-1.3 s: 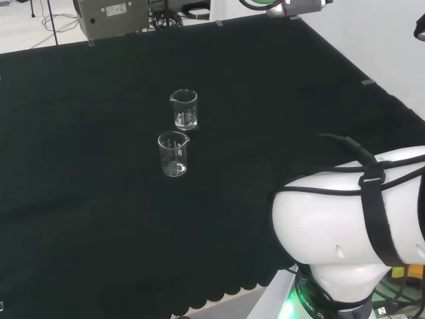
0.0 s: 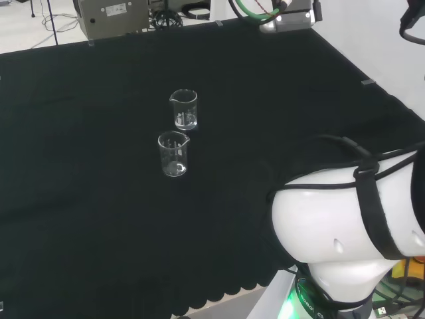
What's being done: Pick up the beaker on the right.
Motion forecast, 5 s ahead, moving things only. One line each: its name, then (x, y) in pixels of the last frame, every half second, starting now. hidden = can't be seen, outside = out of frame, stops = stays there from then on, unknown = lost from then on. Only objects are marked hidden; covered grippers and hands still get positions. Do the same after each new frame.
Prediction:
robot's hand: outside outside (215, 18) (204, 39) (196, 44) (194, 71) (192, 72) (196, 83) (194, 93) (184, 95) (184, 94)

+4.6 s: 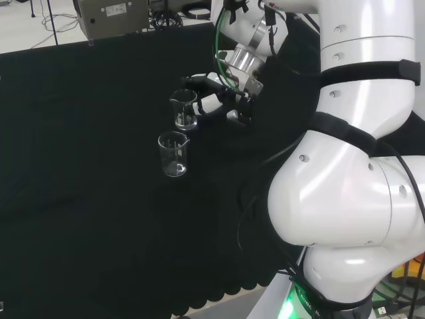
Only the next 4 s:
clear glass beaker with liquid: (185, 110) (185, 110) (185, 110) (185, 110) (185, 109) (186, 105) (187, 98) (192, 74) (199, 86)
robot's hand: (184, 95) (184, 95) (180, 99) (177, 102) (176, 102) (181, 106) (179, 97) (183, 72) (189, 87)

